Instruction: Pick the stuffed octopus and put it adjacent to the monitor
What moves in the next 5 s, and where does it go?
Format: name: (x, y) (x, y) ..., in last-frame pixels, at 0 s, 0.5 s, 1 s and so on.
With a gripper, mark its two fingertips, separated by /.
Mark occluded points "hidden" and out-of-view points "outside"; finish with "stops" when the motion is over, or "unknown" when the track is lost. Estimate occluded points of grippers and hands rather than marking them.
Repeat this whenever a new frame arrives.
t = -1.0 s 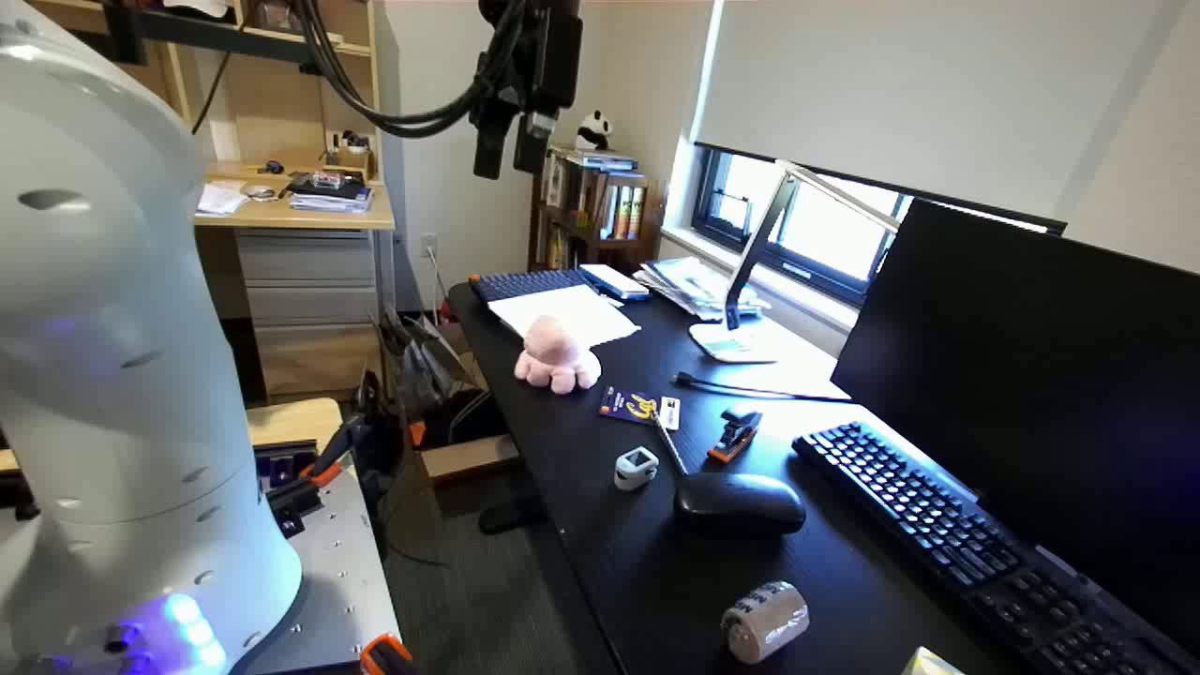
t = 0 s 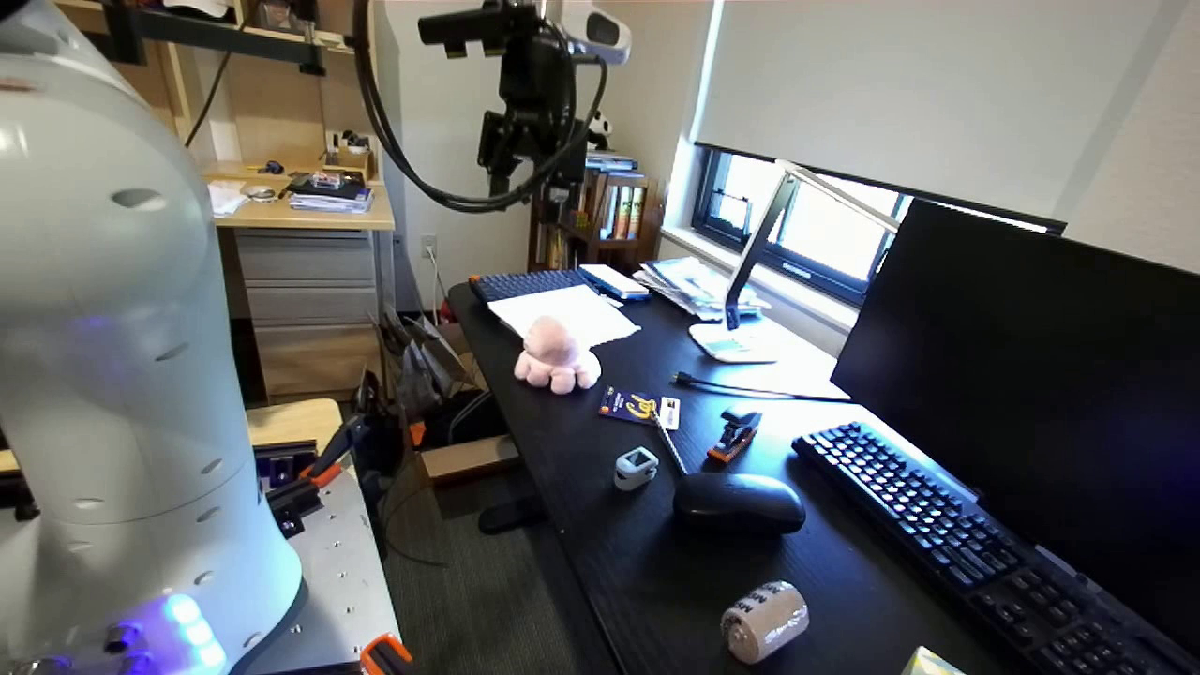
pink stuffed octopus: (555, 356) (555, 356) (555, 356) (555, 356) (555, 356) (552, 363) (556, 365) (595, 330) (650, 329) (677, 349) (770, 414)
gripper: (548, 224)/(501, 212) (544, 249)/(494, 237) (547, 265)/(499, 251) (556, 303)/(512, 288) (566, 324)/(524, 315) (560, 339)/(531, 332) (562, 343)/(552, 341) (594, 297)/(591, 297) (661, 290)/(658, 289) (677, 300)/(674, 299) (778, 350)/(775, 349)

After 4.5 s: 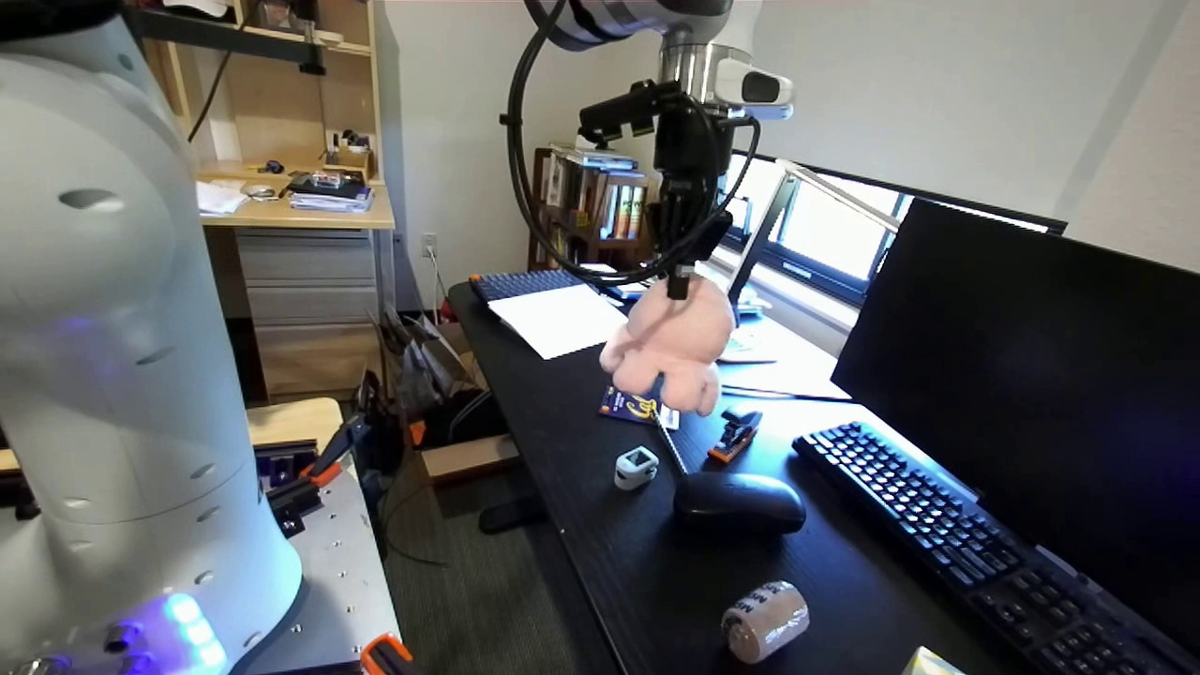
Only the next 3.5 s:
pink stuffed octopus: (671, 345) (764, 410) (857, 475) (896, 516) (897, 539) (873, 548) (867, 561) (868, 561)
gripper: (677, 300)/(674, 299) (770, 344)/(767, 343) (886, 432)/(883, 431) (903, 464)/(901, 462) (893, 492)/(892, 490) (866, 498)/(865, 496) (871, 503)/(869, 493) (967, 403)/(947, 380)

